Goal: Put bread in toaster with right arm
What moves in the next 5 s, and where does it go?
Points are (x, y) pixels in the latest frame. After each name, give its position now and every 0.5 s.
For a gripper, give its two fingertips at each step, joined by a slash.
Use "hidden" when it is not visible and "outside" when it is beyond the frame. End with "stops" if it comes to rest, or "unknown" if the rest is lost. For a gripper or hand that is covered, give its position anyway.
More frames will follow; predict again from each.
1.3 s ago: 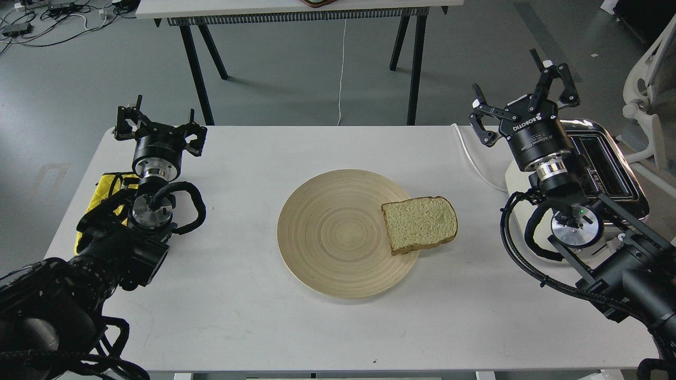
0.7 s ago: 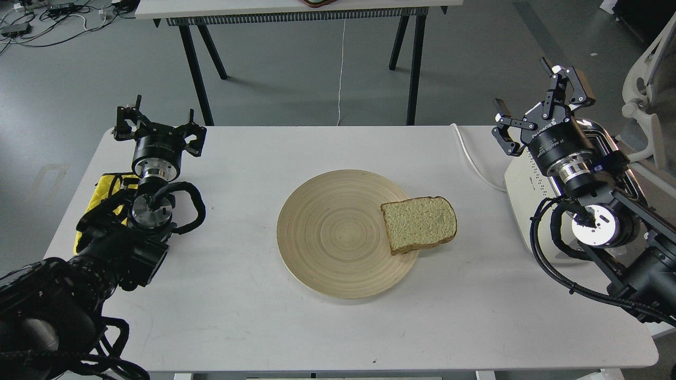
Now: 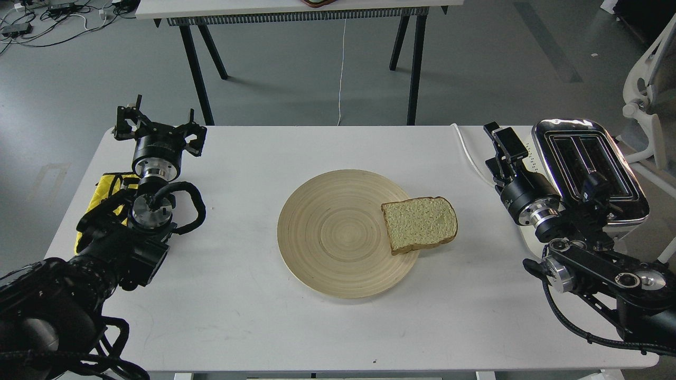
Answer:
slice of bread: (419, 224) (419, 224) (419, 224) (418, 224) (427, 194) (534, 123) (625, 106) (622, 135) (604, 148) (580, 159) (570, 163)
robot's right gripper: (491, 128)/(493, 160) (487, 170)/(497, 198) (459, 204)/(472, 229) (445, 213)/(448, 218) (450, 202)/(450, 202) (569, 84)/(569, 84) outside (665, 109)/(665, 109) (643, 127)/(643, 127) (603, 132)/(635, 147) (625, 40)/(631, 77)

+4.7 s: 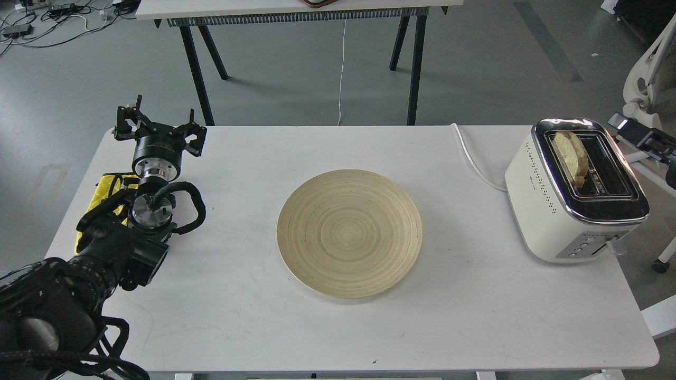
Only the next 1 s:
robot's right gripper: (619, 112)/(651, 129) (574, 37)/(563, 81) (466, 74)/(430, 112)

